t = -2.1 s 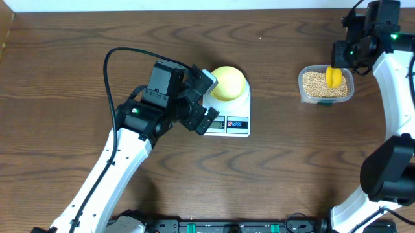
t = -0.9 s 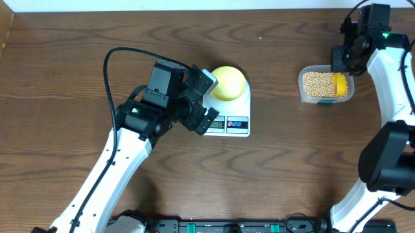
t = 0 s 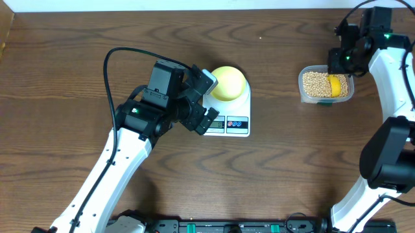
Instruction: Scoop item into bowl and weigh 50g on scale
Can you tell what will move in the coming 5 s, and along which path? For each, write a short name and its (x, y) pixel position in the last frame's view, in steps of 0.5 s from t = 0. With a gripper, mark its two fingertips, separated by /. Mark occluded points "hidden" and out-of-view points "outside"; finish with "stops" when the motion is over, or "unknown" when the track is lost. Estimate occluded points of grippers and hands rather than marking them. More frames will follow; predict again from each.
yellow plastic scoop: (335, 84) (333, 84) (332, 84) (333, 83) (335, 83) (337, 82) (342, 78) (341, 75) (340, 73) (338, 71) (327, 70)
robot's right gripper: (331, 66)/(331, 66) (330, 68)/(330, 68) (330, 68)/(330, 68) (334, 69)/(334, 69) (345, 70)/(345, 70) (353, 67)/(353, 67) (363, 64)/(363, 64) (362, 61)/(362, 61) (362, 60)/(362, 60) (361, 58)/(361, 58) (349, 56)/(349, 56)

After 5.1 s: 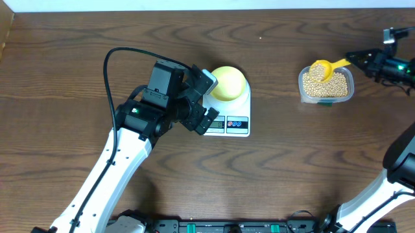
yellow plastic scoop: (324, 70) (303, 68) (277, 69) (250, 71) (240, 71) (237, 72) (233, 73) (232, 72) stops
robot's right gripper: (344, 55)/(344, 55) (322, 52)/(322, 52) (290, 51)/(290, 51) (261, 51)/(261, 51) (253, 51)/(253, 51) (246, 53)/(246, 53) (242, 54)/(242, 54) (241, 53)/(241, 53) (237, 55)/(237, 55) stops

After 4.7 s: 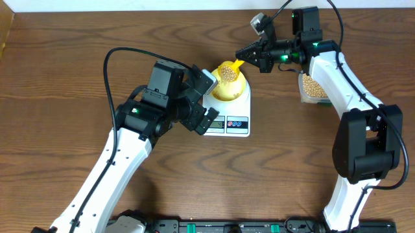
yellow plastic scoop: (230, 71) (230, 69) (230, 68) (228, 69) (227, 70) (225, 71) (230, 63) (244, 57) (290, 57) (318, 65) (329, 76)
robot's right gripper: (237, 55)/(237, 55) (237, 55)/(237, 55) (237, 55)/(237, 55) (232, 58)/(232, 58) (232, 64)/(232, 64) (231, 65)/(231, 65) (231, 63)/(231, 63) (248, 43)/(248, 43) (303, 32)/(303, 32) (315, 46)/(315, 46) (324, 58)/(324, 58)

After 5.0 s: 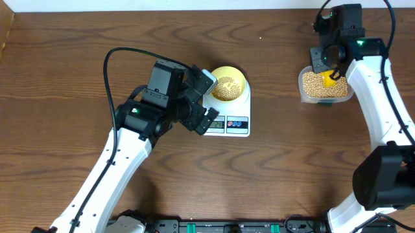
yellow plastic scoop: (329, 76) (333, 81) (334, 84) (325, 86) (322, 87) (323, 85) (324, 85) (325, 85) (326, 85) (327, 85) (335, 85)
robot's right gripper: (324, 58)/(324, 58) (337, 59)/(337, 59) (330, 67)/(330, 67) (315, 73)/(315, 73) (314, 72)/(314, 72) (321, 71)/(321, 71) (329, 71)/(329, 71) (328, 71)/(328, 71) (332, 73)/(332, 73) (339, 75)/(339, 75) (355, 74)/(355, 74)

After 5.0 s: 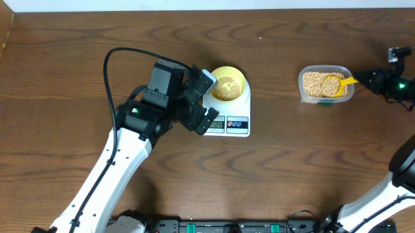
yellow plastic scoop: (335, 85) (335, 79) (335, 73) (330, 70) (306, 69) (279, 68) (256, 69) (241, 72) (234, 72) (229, 72) (229, 71)
robot's right gripper: (355, 74)/(355, 74) (358, 67)/(358, 67) (357, 63)/(357, 63) (355, 60)/(355, 60) (325, 57)/(325, 57) (297, 51)/(297, 51) (270, 53)/(270, 53) (254, 53)/(254, 53) (248, 54)/(248, 54) (241, 56)/(241, 56) (241, 56)/(241, 56)

